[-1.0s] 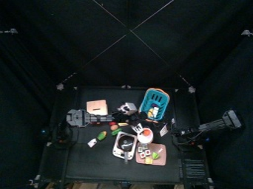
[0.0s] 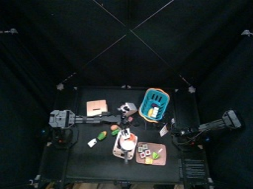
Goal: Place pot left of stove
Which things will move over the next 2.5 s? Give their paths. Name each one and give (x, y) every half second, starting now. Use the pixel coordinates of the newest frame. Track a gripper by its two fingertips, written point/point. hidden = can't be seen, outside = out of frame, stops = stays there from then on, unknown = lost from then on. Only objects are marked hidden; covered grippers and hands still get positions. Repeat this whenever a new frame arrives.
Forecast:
white pot with orange food: (128, 142) (112, 143) (102, 144) (100, 148) (101, 148) (102, 149)
left gripper: (128, 139)/(125, 140) (111, 140)/(108, 141) (99, 142)/(96, 143) (97, 146)/(93, 147) (99, 147)/(96, 148) (100, 147)/(97, 148)

